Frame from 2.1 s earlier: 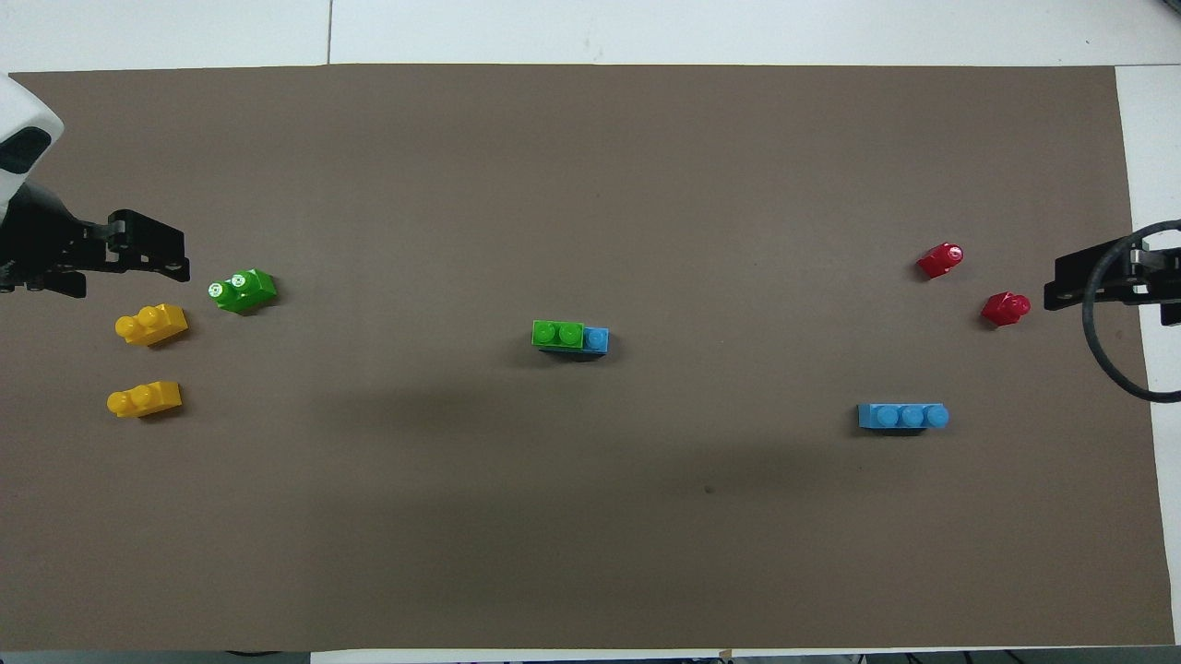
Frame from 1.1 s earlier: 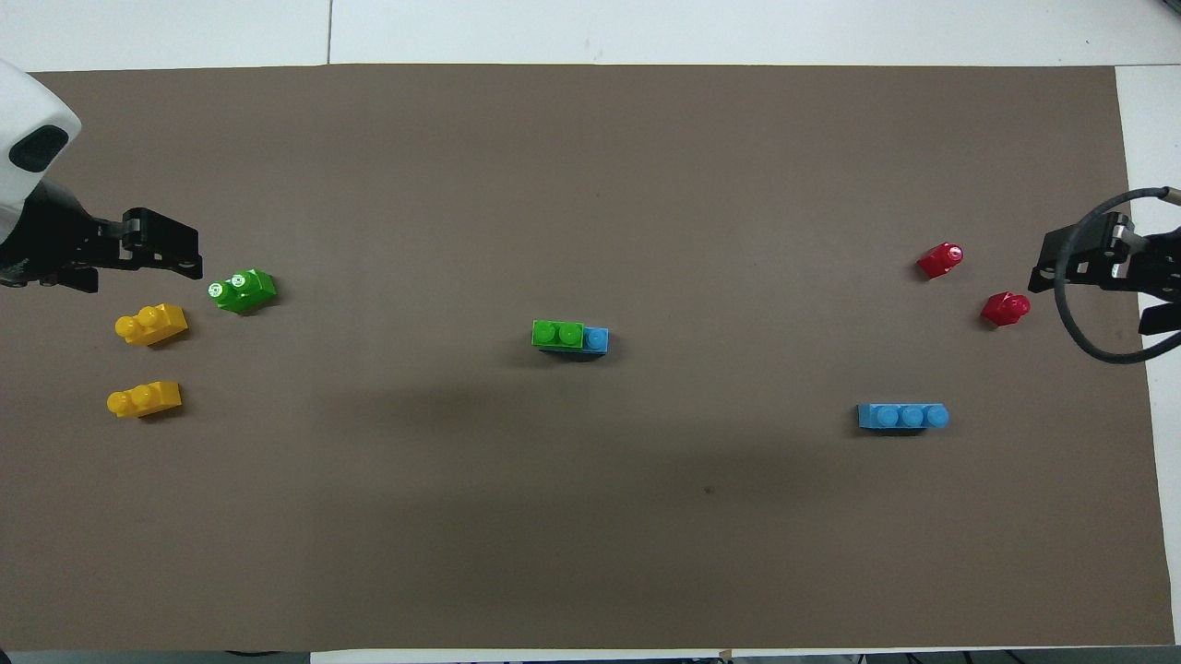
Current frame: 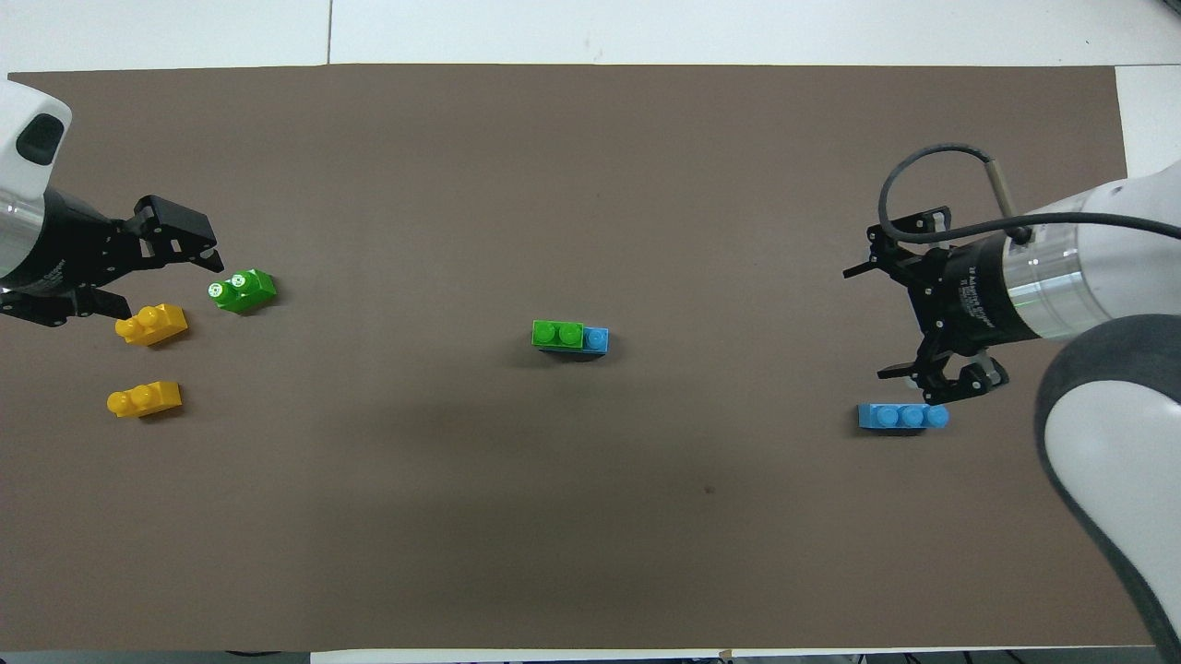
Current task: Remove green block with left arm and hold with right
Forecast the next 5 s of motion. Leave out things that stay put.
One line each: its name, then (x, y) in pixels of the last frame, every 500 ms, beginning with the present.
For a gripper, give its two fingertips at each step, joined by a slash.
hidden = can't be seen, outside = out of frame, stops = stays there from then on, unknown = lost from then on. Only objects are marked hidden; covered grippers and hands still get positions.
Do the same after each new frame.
robot's left gripper: (210, 258)/(123, 304) (279, 257)/(212, 323) (294, 248)/(247, 327) (325, 256)/(297, 339) (408, 257)/(397, 338) (445, 252)/(445, 329) (496, 261)/(497, 337) (515, 280)/(519, 353) (524, 287)/(529, 357) (533, 295)/(538, 363) (550, 303)/(553, 372)
robot's right gripper: (881, 367)/(849, 276) (788, 358)/(776, 270) (721, 348)/(718, 269) (665, 348)/(664, 273) (626, 364)/(626, 292) (603, 372)/(605, 305) (598, 373)/(600, 308) (599, 369)/(602, 304) (592, 368)/(594, 314) (587, 351)/(588, 327) (579, 352)/(581, 328)

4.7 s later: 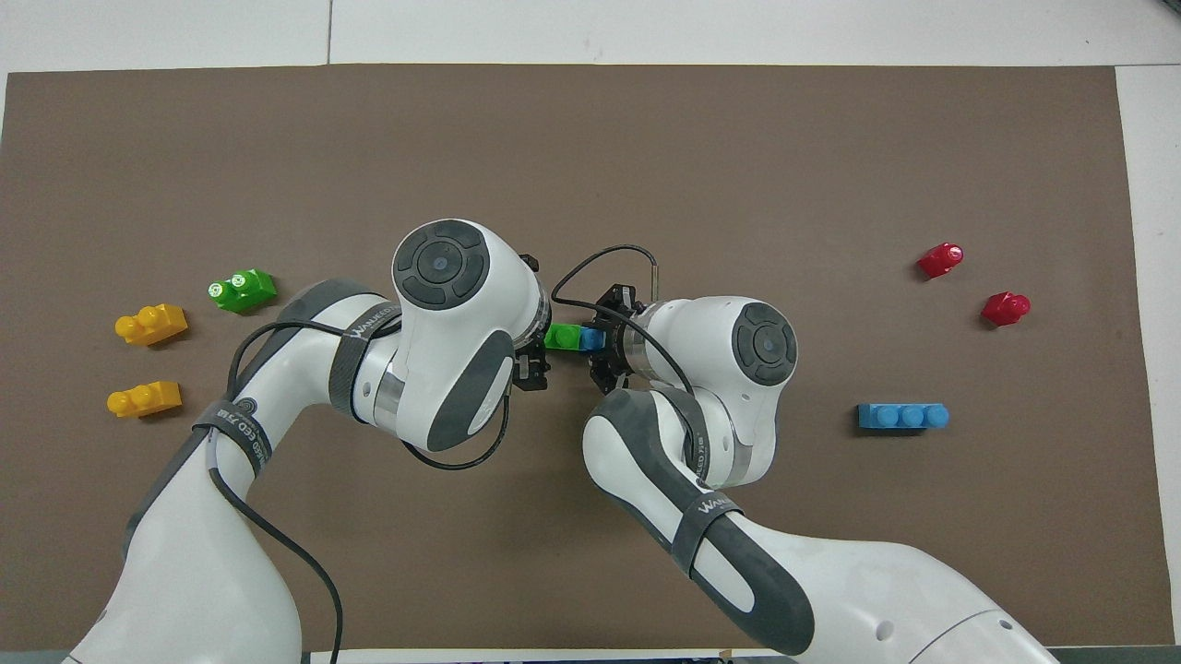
green brick: (555, 336) hidden (548, 339) (548, 339) (547, 339) (533, 325) (477, 347) (318, 364) (245, 379) stops
long blue brick: (572, 339) (565, 341) (565, 341) (565, 341) (565, 341) (563, 341) (563, 333) (643, 285) (781, 280) (823, 303) (848, 322)
robot's left gripper: (534, 294)/(539, 362) (553, 307)/(555, 375) (542, 312)/(545, 379) (541, 322)/(543, 370) (540, 325)/(541, 350) (527, 311)/(528, 337) (470, 330)/(465, 358) (314, 342)/(299, 369) (251, 354)/(227, 372) (226, 364)/(199, 373) (255, 370)/(230, 377)
robot's right gripper: (585, 350)/(587, 327) (579, 352)/(580, 328) (579, 352)/(580, 328) (579, 352)/(580, 329) (578, 353)/(579, 329) (578, 352)/(580, 328) (581, 345)/(582, 322) (658, 295)/(658, 270) (793, 291)/(793, 266) (846, 323)/(845, 299) (863, 333)/(861, 309)

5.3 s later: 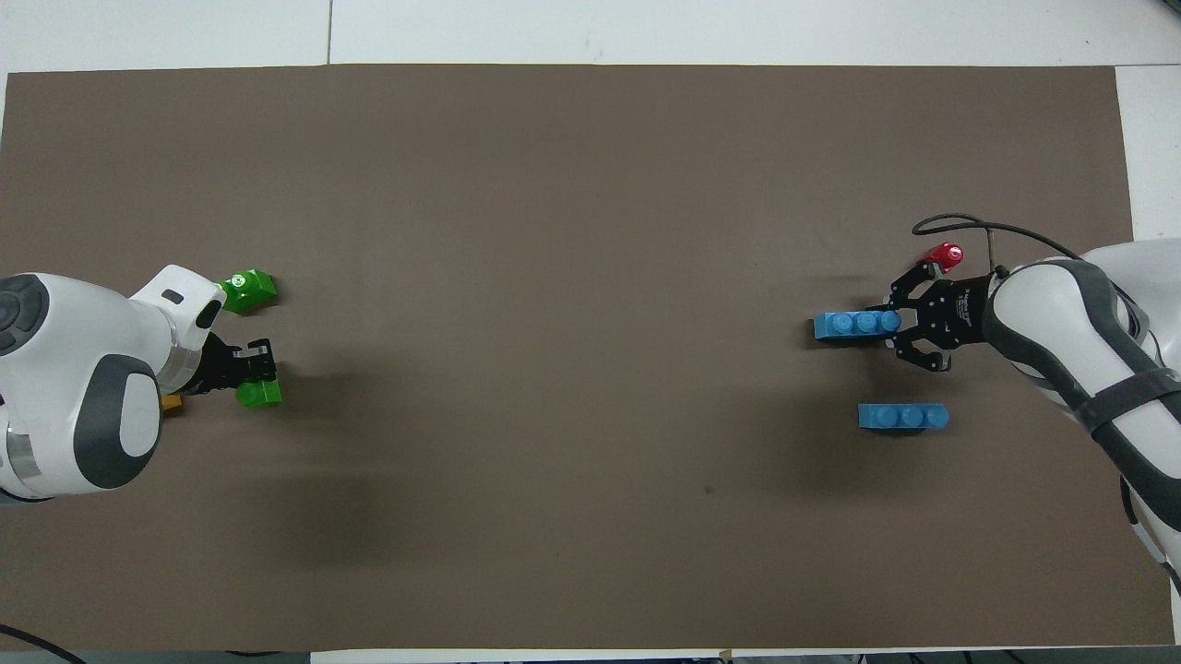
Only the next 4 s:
robot's left gripper: (263, 370)/(239, 378) (268, 367)/(244, 376) (278, 366)/(242, 379) (277, 346)/(211, 370) (241, 318)/(166, 344) (215, 306)/(135, 332) (169, 298)/(76, 320) (158, 283)/(59, 296) (162, 274)/(63, 284)
robot's right gripper: (870, 335)/(868, 312) (871, 336)/(868, 311) (878, 349)/(872, 295) (910, 332)/(900, 266) (982, 291)/(959, 209) (1050, 279)/(986, 218) (1126, 265)/(1032, 247) (1124, 268)/(1027, 256) (1130, 279)/(1030, 268)

